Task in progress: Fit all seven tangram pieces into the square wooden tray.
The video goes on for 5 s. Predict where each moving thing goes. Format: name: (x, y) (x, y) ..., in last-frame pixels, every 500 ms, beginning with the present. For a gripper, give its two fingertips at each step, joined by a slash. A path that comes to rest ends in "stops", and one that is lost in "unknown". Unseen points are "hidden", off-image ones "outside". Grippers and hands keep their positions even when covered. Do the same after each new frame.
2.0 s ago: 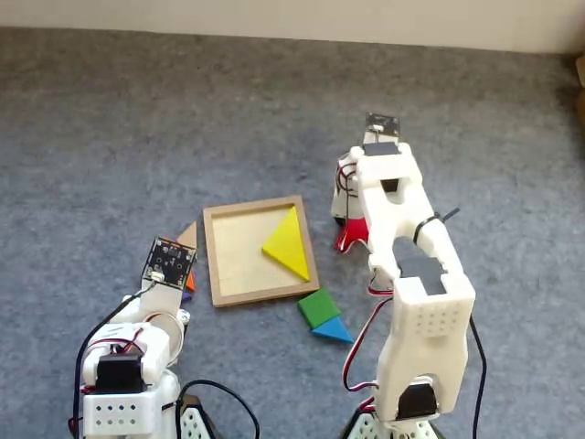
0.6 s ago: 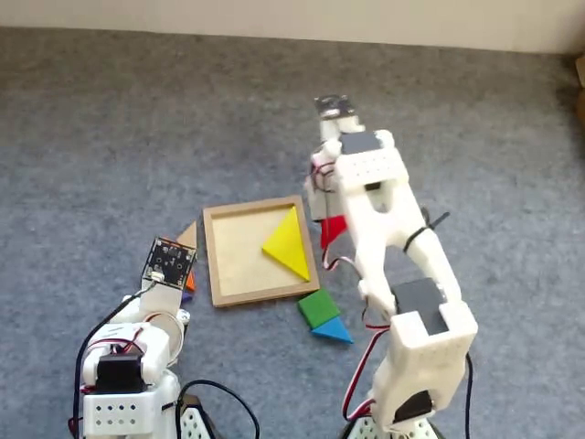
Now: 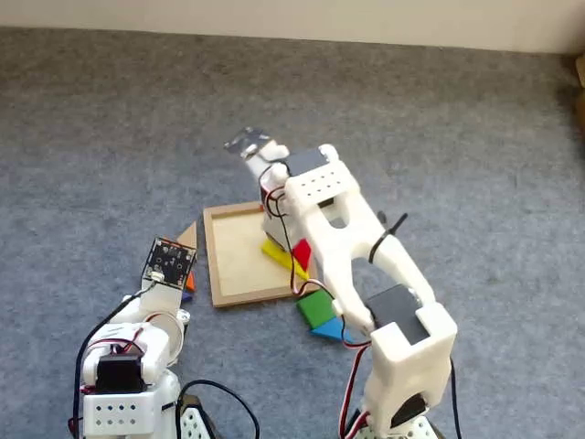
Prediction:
large red triangle: (294, 234) (270, 239) (260, 265) (259, 269) (261, 270) (261, 271) (260, 277) stops
right gripper: (282, 241)/(307, 224) (265, 254)/(278, 225) (261, 280)/(265, 250) (259, 283)/(265, 251) (261, 278)/(269, 248) (267, 264)/(277, 247) (271, 266)/(280, 256) (268, 270)/(275, 261) (272, 263)/(279, 255) (278, 265)/(285, 257) (288, 255)/(297, 247)

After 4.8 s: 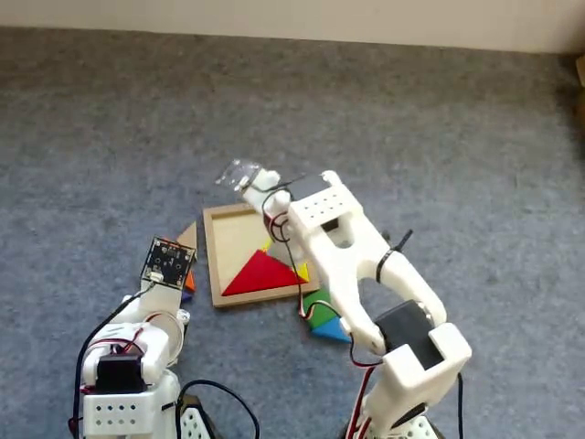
green square: (318, 308) (318, 308) (318, 308) (318, 308) hidden hidden hidden hidden (236, 247) hidden (238, 241)
right gripper: (285, 262)/(292, 253) (293, 246)/(303, 237) (305, 289)/(323, 275) (303, 312)/(327, 292) (305, 322)/(329, 300) (306, 312)/(330, 292) (290, 297)/(314, 277) (264, 282)/(286, 260) (237, 267)/(259, 244) (229, 264)/(252, 240) (244, 266)/(267, 244)

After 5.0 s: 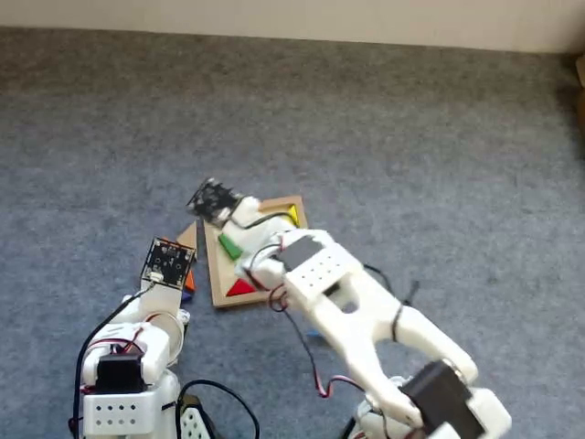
small blue triangle: (334, 330) (334, 330) hidden hidden hidden (303, 290) (269, 275) (233, 265) (220, 258) (222, 266) (227, 268)
right gripper: (244, 266)/(267, 244) (297, 301)/(321, 282) (323, 347)/(339, 319) (324, 345)/(338, 321) (325, 339)/(335, 322) (304, 310)/(317, 294) (262, 283)/(277, 269) (225, 271)/(241, 258) (211, 265)/(227, 252) (214, 272)/(229, 259) (215, 273)/(235, 258)

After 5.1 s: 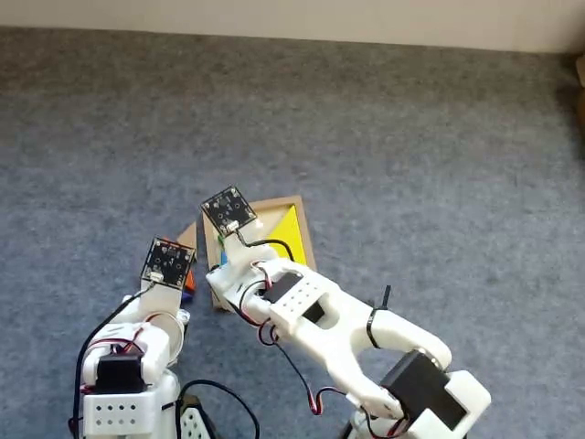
green square: (238, 241) (237, 240) (237, 239) (240, 244) (240, 249) stops
right gripper: (215, 273)/(237, 257) (224, 261)/(245, 245) (233, 249)/(254, 232) (238, 257)/(257, 239) (241, 250)/(261, 233) (235, 260)/(255, 242) (238, 268)/(258, 251) (282, 226)/(302, 216) (329, 224)/(351, 222) (360, 248)/(382, 251) (367, 285)/(391, 287)

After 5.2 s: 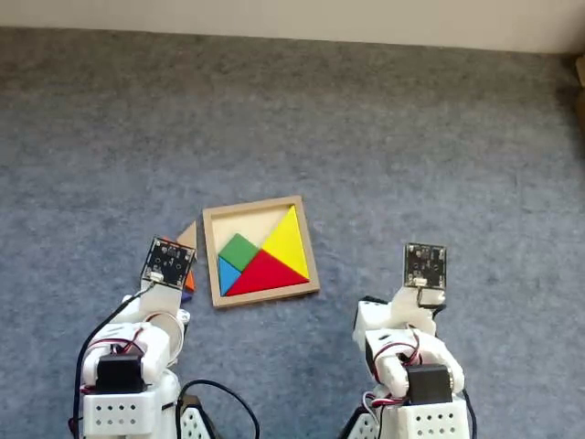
left gripper: (165, 289)/(172, 291) (165, 289)/(172, 291) (165, 289)/(172, 291) (149, 288)/(166, 291) (133, 287)/(161, 291) (117, 285)/(155, 291) (144, 283)/(181, 286) (155, 261)/(191, 266) (161, 246)/(197, 252) (161, 261)/(194, 268) (159, 263)/(184, 269)

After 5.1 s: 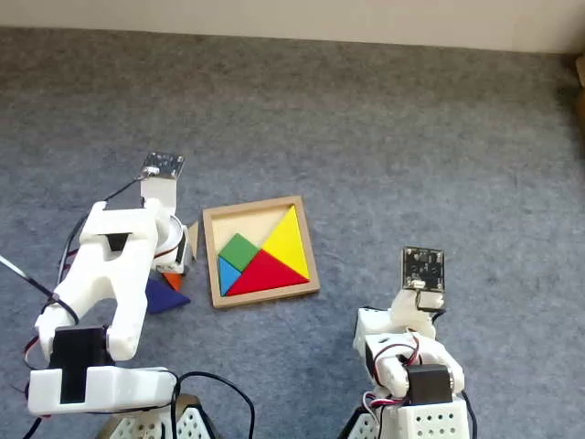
orange parallelogram: (169, 263) (191, 245) (213, 228) (236, 216) (257, 216) stops
left gripper: (158, 262)/(181, 268) (180, 241)/(200, 252) (202, 220)/(218, 237) (227, 206)/(239, 227) (252, 207)/(261, 227) (256, 211)/(265, 232) (257, 205)/(266, 228) (240, 193)/(251, 216) (208, 206)/(225, 226) (176, 219)/(198, 237) (178, 225)/(198, 243)

